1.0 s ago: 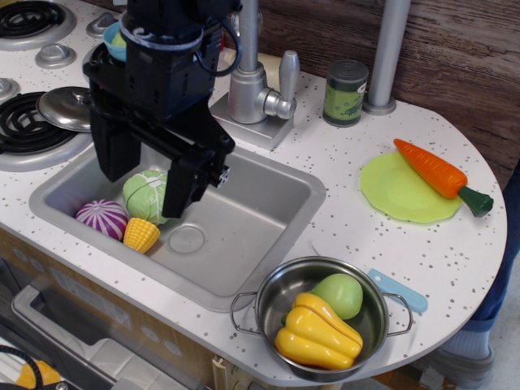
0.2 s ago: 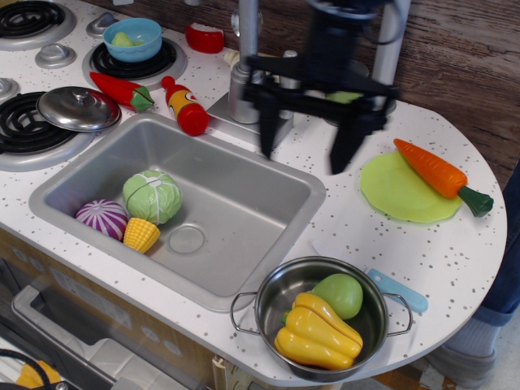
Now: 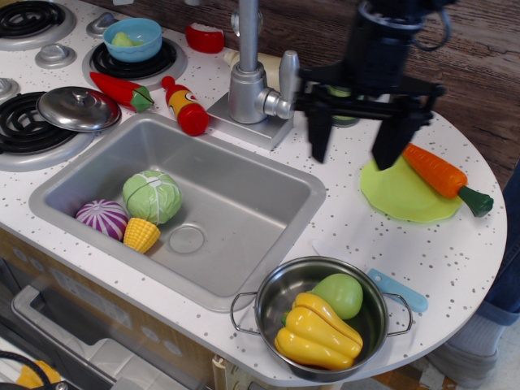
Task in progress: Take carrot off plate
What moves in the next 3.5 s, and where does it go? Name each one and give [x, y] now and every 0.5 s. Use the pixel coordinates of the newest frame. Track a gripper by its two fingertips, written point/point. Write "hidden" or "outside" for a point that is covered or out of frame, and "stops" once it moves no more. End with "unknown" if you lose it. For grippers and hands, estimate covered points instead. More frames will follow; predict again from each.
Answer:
orange toy carrot: [443, 176] [443, 176] [443, 176] [441, 177] [437, 175] [426, 170] [382, 132] [341, 134]
lime green plate: [411, 186] [411, 186] [411, 186] [411, 186] [414, 182] [425, 176] [419, 177] [419, 177]
black robot gripper: [319, 162]/[382, 168] [396, 154]/[451, 157] [429, 154]/[480, 157] [421, 173]/[471, 176] [406, 192]/[453, 193] [401, 186]/[441, 188] [357, 148]/[397, 155] [318, 149]/[357, 158]

